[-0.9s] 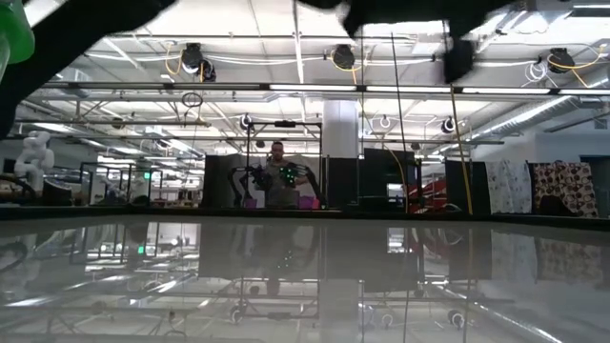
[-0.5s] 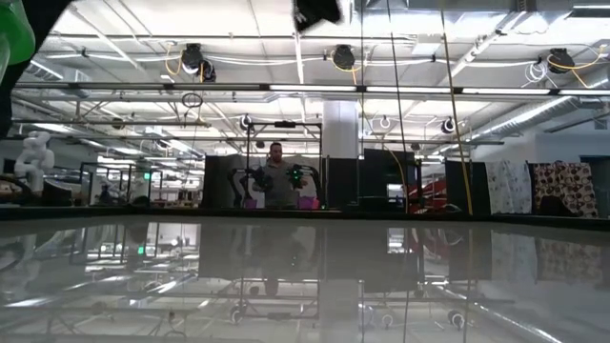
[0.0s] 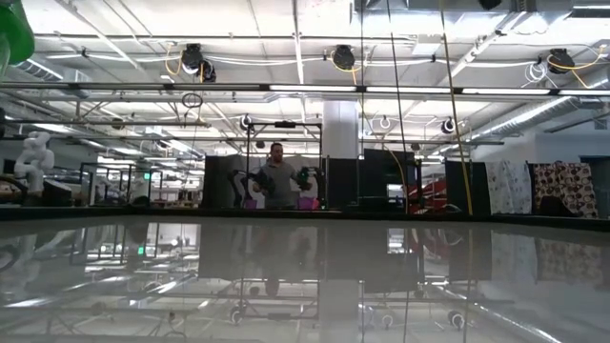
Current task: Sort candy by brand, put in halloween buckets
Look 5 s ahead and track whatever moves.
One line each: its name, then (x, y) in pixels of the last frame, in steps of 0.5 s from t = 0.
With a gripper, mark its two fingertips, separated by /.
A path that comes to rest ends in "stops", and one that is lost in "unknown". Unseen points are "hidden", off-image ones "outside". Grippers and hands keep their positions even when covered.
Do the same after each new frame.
robot's left gripper: outside (223, 11)/(222, 10) (227, 27)/(227, 27) (208, 32)/(208, 32) (183, 60)/(183, 60) (187, 110)/(187, 110) (182, 123)/(182, 123) stops
robot's right gripper: outside (370, 12)/(371, 22) (400, 59)/(400, 59) (416, 57)/(416, 57) (436, 97)/(436, 97) (449, 153)/(449, 153) (452, 134)/(452, 134) stops

